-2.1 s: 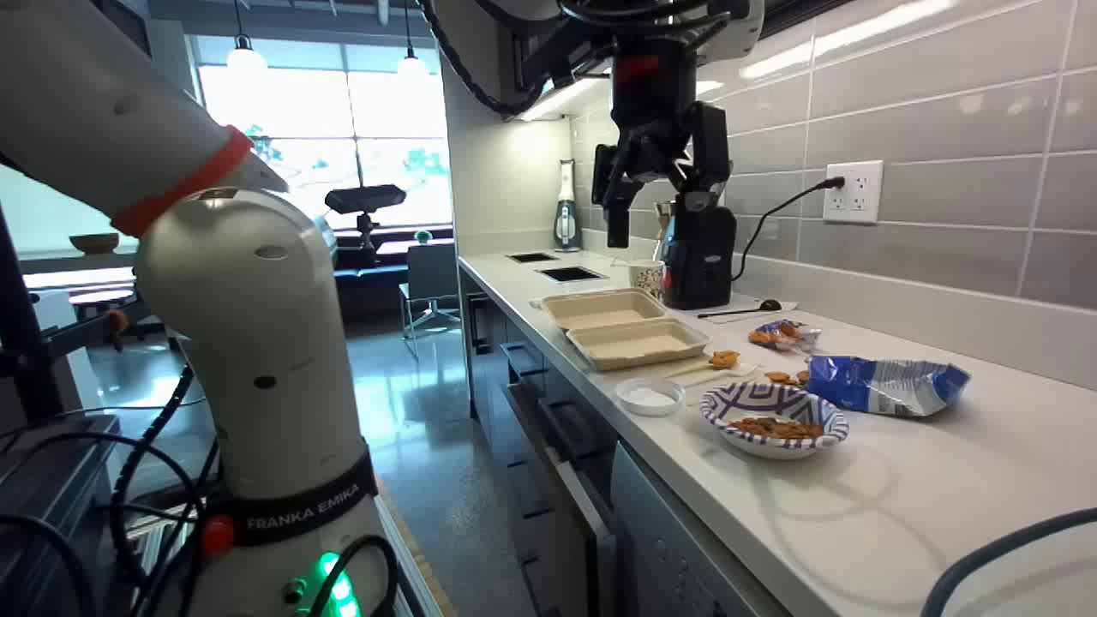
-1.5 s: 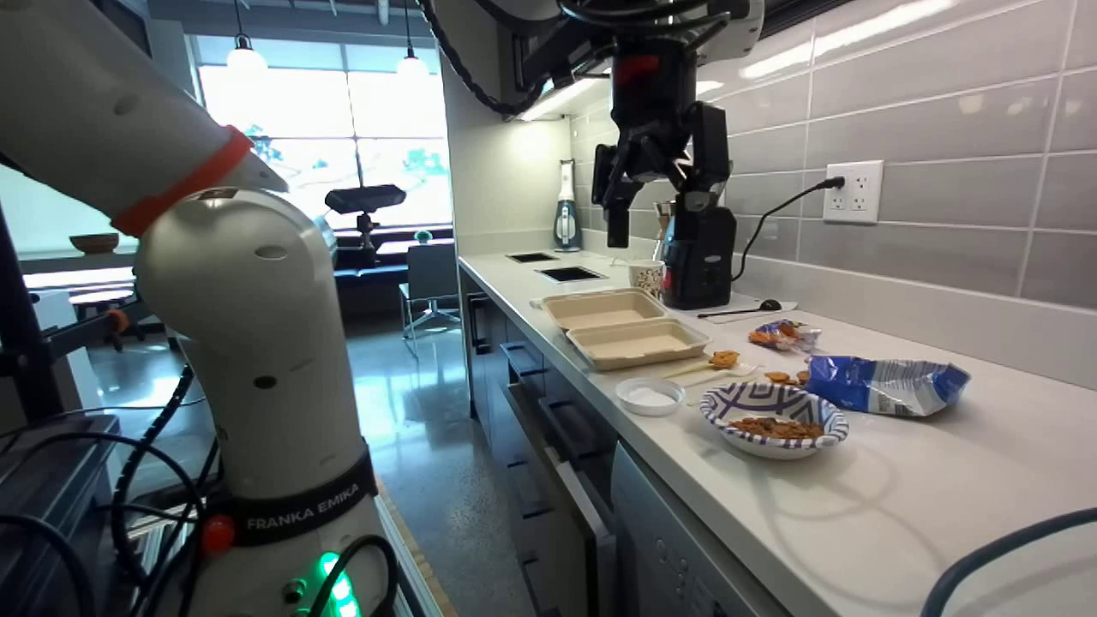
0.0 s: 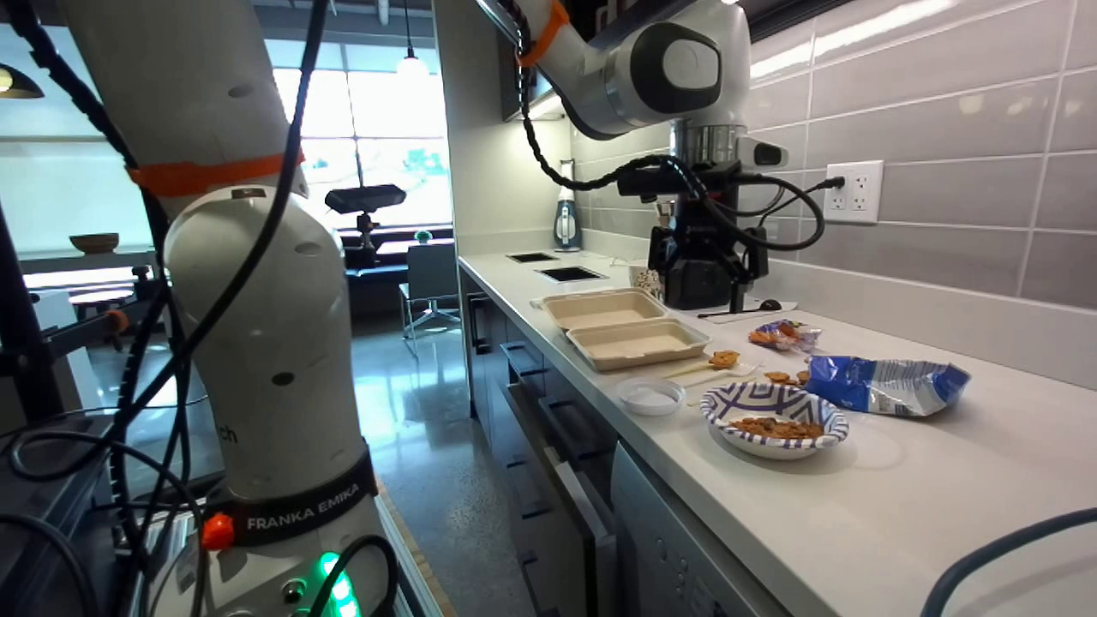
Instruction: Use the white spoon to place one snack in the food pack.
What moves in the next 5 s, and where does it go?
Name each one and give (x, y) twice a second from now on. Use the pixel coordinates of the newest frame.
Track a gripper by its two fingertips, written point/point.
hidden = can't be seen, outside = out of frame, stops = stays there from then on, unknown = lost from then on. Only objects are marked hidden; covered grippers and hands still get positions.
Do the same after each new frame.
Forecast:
gripper: (735, 313)/(674, 304) (735, 316)/(674, 307) (734, 334)/(680, 325) (725, 341)/(678, 330) (723, 349)/(679, 336) (721, 362)/(677, 348) (725, 364)/(680, 350) (729, 368)/(684, 353) (729, 369)/(686, 355) (726, 369)/(684, 355) (720, 369)/(679, 354)

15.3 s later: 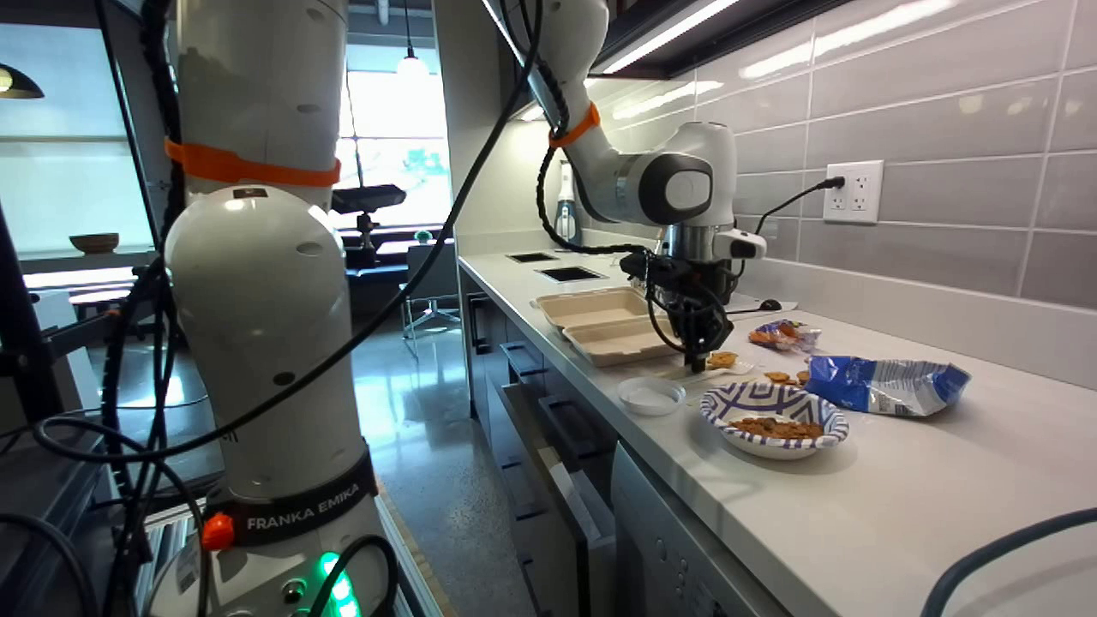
white plastic spoon: (696, 367) (692, 363) (693, 352) (693, 336) (687, 318) (674, 304) (667, 302) (662, 300) (651, 296) (636, 293) (628, 292)
orange snack piece: (720, 360) (716, 357) (717, 347) (717, 331) (709, 313) (694, 301) (686, 298) (681, 297) (669, 293) (652, 290) (643, 289)
gripper: (697, 370)/(692, 367) (693, 367)/(688, 364) (694, 359)/(688, 356) (699, 341)/(692, 339) (694, 322)/(686, 320) (681, 308)/(673, 307) (674, 303)/(666, 302) (675, 303)/(667, 302) (662, 299)/(654, 299) (640, 298)/(632, 297) (636, 296)/(629, 295)

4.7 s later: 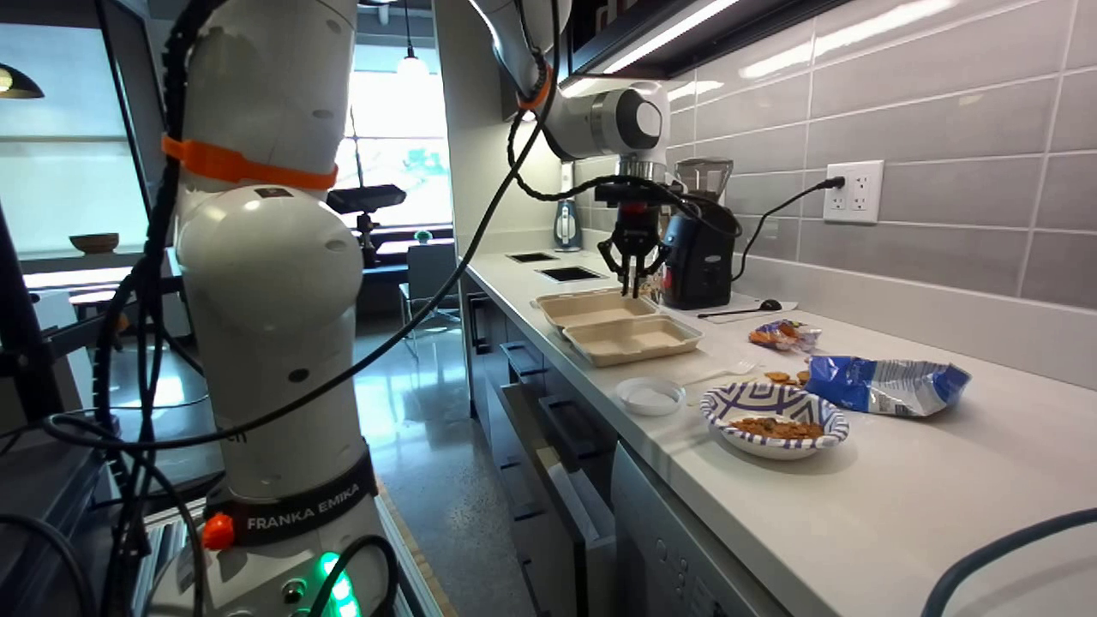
white plastic spoon: (629, 293) (627, 291) (620, 287) (625, 290) (620, 291) (610, 289) (606, 286) (610, 284) (619, 281) (636, 278) (661, 293)
orange snack piece: (644, 290) (642, 288) (635, 287) (641, 293) (634, 298) (615, 308) (596, 320) stops
gripper: (636, 297)/(628, 297) (632, 294)/(624, 293) (622, 289)/(616, 287) (628, 292)/(621, 290) (620, 293)/(615, 290) (609, 289)/(604, 286) (603, 287)/(598, 285) (614, 285)/(607, 284) (624, 283)/(617, 282) (640, 278)/(633, 278) (671, 296)/(663, 296)

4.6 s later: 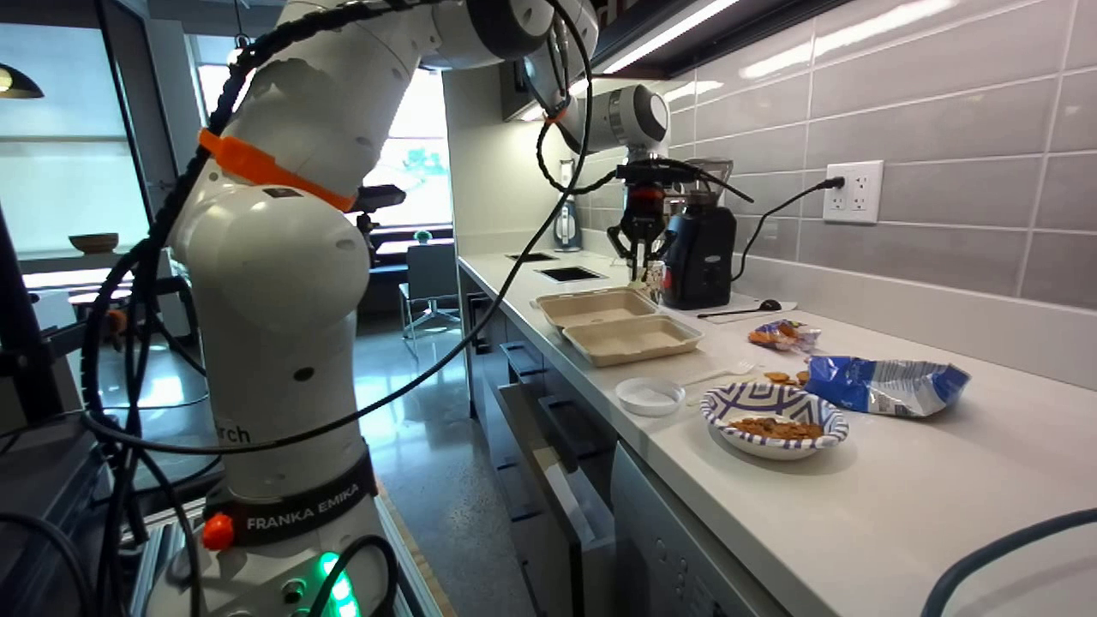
white plastic spoon: (639, 278) (666, 297) (681, 311) (689, 322) (698, 333) (693, 336) (688, 351) (691, 361) stops
gripper: (645, 280)/(638, 280) (676, 301)/(668, 300) (684, 313)/(677, 313) (691, 331)/(684, 330) (703, 335)/(696, 333) (698, 336)/(691, 334) (689, 355)/(683, 352) (692, 363)/(686, 360) (702, 367)/(680, 355) (713, 355)/(672, 338) (712, 344)/(673, 329)

